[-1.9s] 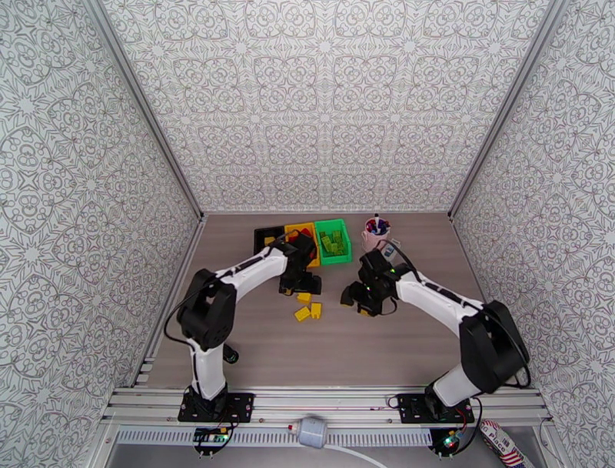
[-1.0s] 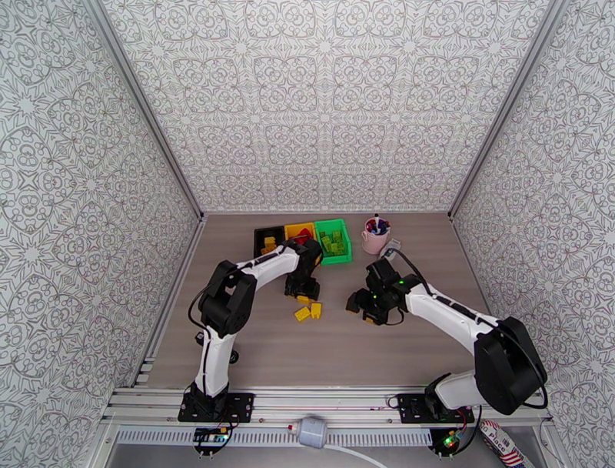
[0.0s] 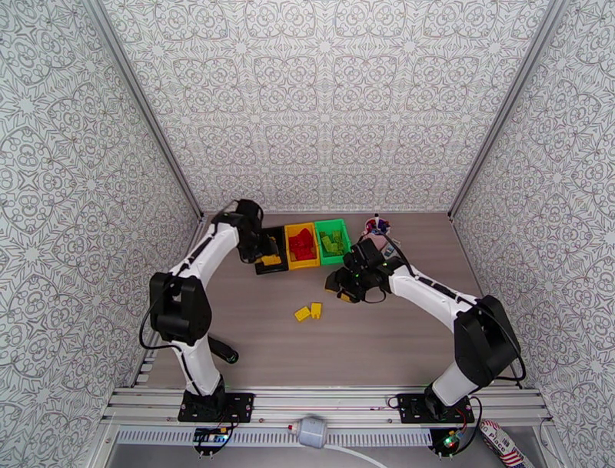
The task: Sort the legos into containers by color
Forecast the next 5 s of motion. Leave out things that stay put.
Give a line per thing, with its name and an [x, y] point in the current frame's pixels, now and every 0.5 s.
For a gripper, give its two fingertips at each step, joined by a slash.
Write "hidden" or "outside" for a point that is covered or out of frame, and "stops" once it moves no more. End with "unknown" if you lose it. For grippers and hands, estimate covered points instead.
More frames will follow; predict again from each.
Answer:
yellow lego brick: [266, 254] [269, 237] [268, 243] hidden [268, 243] [268, 243] [268, 243] [268, 243] hidden [267, 242] hidden
yellow lego brick: [316, 310] [316, 310] [316, 310] [316, 310] [317, 310] [317, 310] [317, 305] [316, 292] [295, 274] [274, 257] hidden
left gripper: [258, 259]/[274, 250] [254, 238]/[278, 230] [260, 263]/[290, 257] [287, 296]/[317, 295] [305, 305]/[331, 307] [307, 305]/[331, 307] [308, 301]/[328, 304] [308, 290]/[325, 291] [286, 276]/[302, 270] [261, 247]/[282, 238] [258, 258]/[285, 247]
right gripper: [328, 290]/[345, 299] [329, 290]/[347, 300] [332, 294]/[352, 304] [343, 308]/[363, 318] [356, 323]/[376, 334] [357, 325]/[378, 336] [354, 321]/[374, 332] [347, 312]/[366, 323] [320, 287]/[336, 299] [314, 281]/[329, 293] [320, 289]/[338, 301]

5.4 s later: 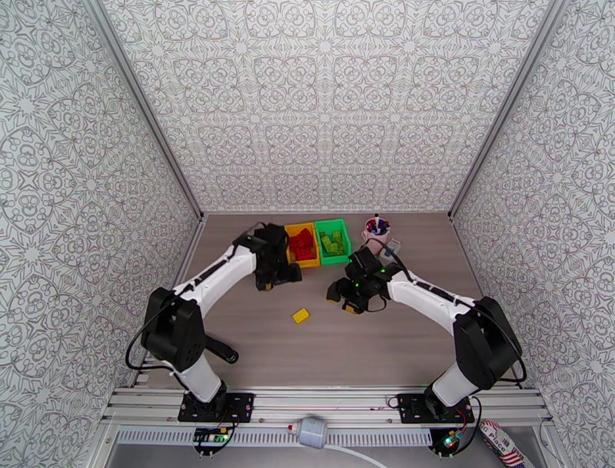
yellow lego brick: [301, 316] [302, 315] [308, 313] [305, 308] [287, 283] [269, 258] [269, 242] [275, 238] stops
left gripper: [267, 288]/[298, 279] [286, 318]/[315, 309] [297, 317]/[322, 310] [295, 311]/[316, 307] [277, 287]/[296, 280] [259, 264]/[276, 253] [249, 248]/[271, 233] [235, 246]/[264, 226] [206, 256]/[237, 242] [191, 279]/[226, 270] [195, 289]/[233, 281]
right gripper: [330, 300]/[350, 311] [338, 309]/[360, 318] [346, 310]/[368, 321] [344, 309]/[366, 320] [324, 296]/[344, 307] [304, 284]/[322, 293] [302, 279]/[320, 289] [330, 275]/[350, 284] [381, 254]/[407, 263] [404, 260]/[440, 266] [404, 274]/[445, 278]

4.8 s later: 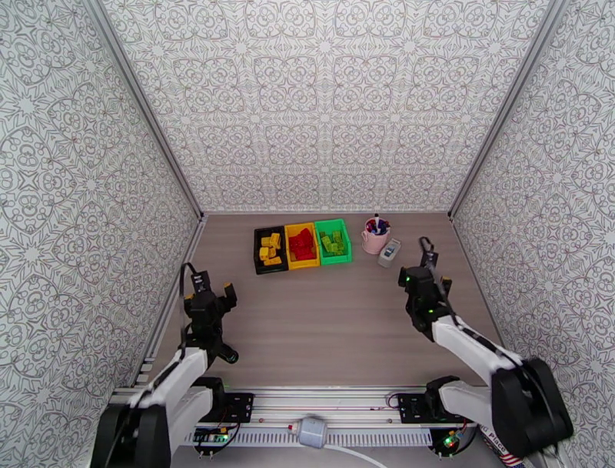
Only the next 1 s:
left gripper: [189, 297]/[229, 286] [204, 278]/[239, 274] [201, 273]/[236, 266]

